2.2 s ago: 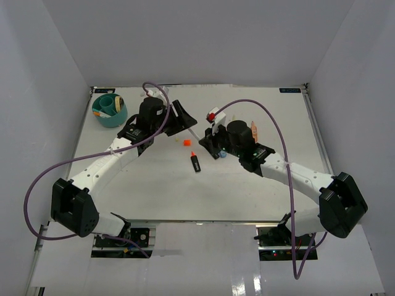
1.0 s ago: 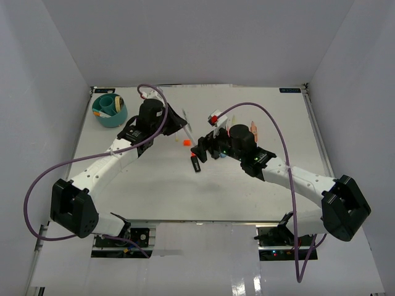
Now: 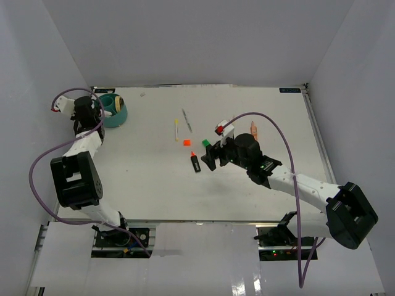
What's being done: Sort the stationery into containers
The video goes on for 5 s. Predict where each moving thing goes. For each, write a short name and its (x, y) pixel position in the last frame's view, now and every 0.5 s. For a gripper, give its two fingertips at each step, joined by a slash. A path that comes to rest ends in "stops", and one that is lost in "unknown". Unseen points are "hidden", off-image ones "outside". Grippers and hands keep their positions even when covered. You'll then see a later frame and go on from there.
white marker with yellow cap: (177, 130) (177, 130) (177, 130) (177, 130) (177, 130) (177, 130) (176, 131) (171, 142) (166, 159) (167, 160) (150, 143)
robot's left gripper: (88, 107)/(89, 105) (88, 102)/(89, 100) (90, 110)/(94, 104) (86, 110)/(98, 96) (144, 94)/(162, 90) (167, 122)/(181, 119) (171, 124)/(179, 122) (170, 137)/(172, 137) (164, 152)/(168, 151) (166, 151)/(169, 151) (158, 142)/(159, 142)
robot's right gripper: (201, 157)/(215, 145) (201, 157)/(215, 145) (201, 158)/(215, 146) (202, 158)/(215, 146) (205, 156)/(220, 144) (209, 159)/(224, 148) (210, 161)/(225, 150) stops

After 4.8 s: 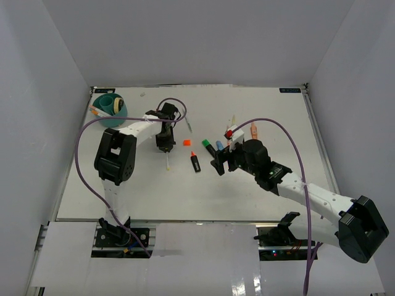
white marker with yellow cap: (167, 159) (128, 123) (110, 114) (102, 111) (103, 112) hidden hidden hidden (101, 112) stops
robot's left gripper: (166, 151)/(168, 151) (121, 114)/(122, 113) (88, 108)/(88, 106) (85, 104)/(85, 103) (87, 104)/(88, 103) (93, 107)/(93, 105) (94, 117)/(103, 105) (89, 102)/(102, 88) (134, 137)/(149, 129) (138, 147)/(154, 141) (138, 147)/(154, 141)
robot's right gripper: (211, 162)/(226, 151) (213, 164)/(228, 154) (212, 164)/(227, 153) (212, 164)/(227, 153) (211, 166)/(226, 155) (211, 167)/(225, 156) (211, 167)/(225, 156) (215, 161)/(230, 152) (218, 152)/(236, 147) (221, 154)/(236, 150) (209, 153)/(221, 147)

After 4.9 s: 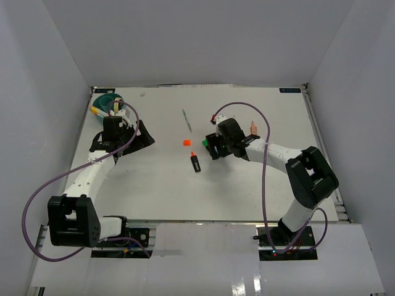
black highlighter with green cap: (210, 149) (208, 149) (205, 149) (202, 149) (199, 149) (196, 149) (153, 132) (107, 112) hidden hidden hidden
robot's left gripper: (138, 147)/(154, 141) (138, 147)/(154, 141) (142, 147)/(157, 140) (169, 147)/(184, 140) (184, 143)/(195, 139) (190, 140)/(193, 139) (167, 128)/(170, 127) (92, 107)/(94, 105) (75, 84)/(78, 82) (86, 87)/(88, 85) (89, 98)/(92, 97)
robot's right gripper: (211, 153)/(224, 148) (205, 152)/(216, 146) (209, 153)/(214, 150) (205, 154)/(210, 151) (194, 151)/(199, 147) (194, 153)/(198, 149) (190, 158)/(204, 145) (197, 166)/(210, 153) stops

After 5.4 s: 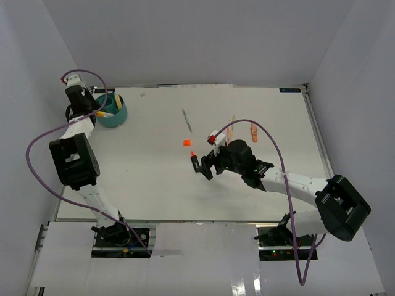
white marker with peach cap: (104, 114) (109, 112) (115, 110) (118, 108) (121, 107) (122, 106) (123, 104) (123, 103) stops
white marker with yellow cap: (105, 114) (110, 112) (116, 110) (118, 108) (121, 106) (121, 105) (122, 103) (122, 102) (122, 100) stops
beige tape roll: (118, 101) (116, 98) (113, 95) (111, 95) (108, 95) hidden hidden hidden hidden hidden hidden
robot's left gripper: (89, 100)/(92, 99) (95, 105)/(98, 103) (97, 101)/(99, 99) (105, 102)/(108, 101) (106, 101)/(109, 100) (105, 100)/(108, 99) (113, 98)/(116, 97) (110, 94)/(113, 93) (110, 97)/(113, 97) (112, 106)/(114, 104) (110, 108)/(115, 105)

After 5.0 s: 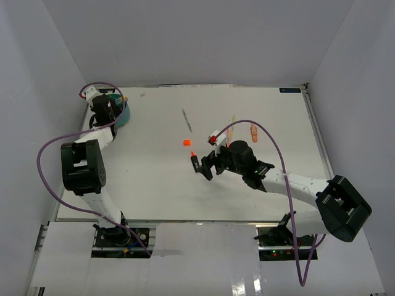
black highlighter with orange tip: (195, 162) (195, 162) (195, 162) hidden hidden (196, 156) (196, 149) (196, 145) (195, 142) (195, 137) (195, 137)
robot's left gripper: (110, 109)/(115, 104) (104, 111)/(118, 100) (109, 114)/(124, 103) (127, 142)/(142, 132) (137, 142)/(151, 134) (164, 148)/(175, 142) (183, 143)/(191, 140) (191, 142)/(197, 140) (196, 139)/(198, 139) (193, 134)/(196, 134) (196, 131)/(198, 133)
robot's right gripper: (197, 168)/(209, 155) (198, 168)/(210, 155) (197, 167)/(212, 156) (192, 172)/(208, 163) (199, 166)/(203, 164) (198, 163)/(203, 161) (196, 153)/(201, 151) (196, 153)/(201, 150) (196, 152)/(203, 148) (202, 150)/(216, 139) (201, 162)/(207, 144)

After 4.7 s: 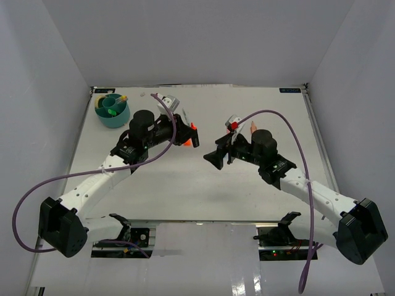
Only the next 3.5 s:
black highlighter with orange tip: (194, 136) (197, 138) (200, 142) (201, 142) (201, 142) (212, 136) (225, 135) (230, 138)
robot's left gripper: (194, 130)/(196, 131) (198, 133)/(200, 135) (201, 137)/(202, 140) (201, 137)/(203, 140) (201, 137)/(202, 140) (192, 133)/(201, 144) (181, 137)/(196, 136) (178, 142)/(192, 141)
robot's right gripper: (203, 156)/(214, 142) (200, 161)/(205, 144) (196, 153)/(199, 140) (194, 151)/(196, 143) (194, 151)/(195, 148) (201, 146)/(202, 143) (221, 143)/(223, 142) (224, 145)/(226, 144)

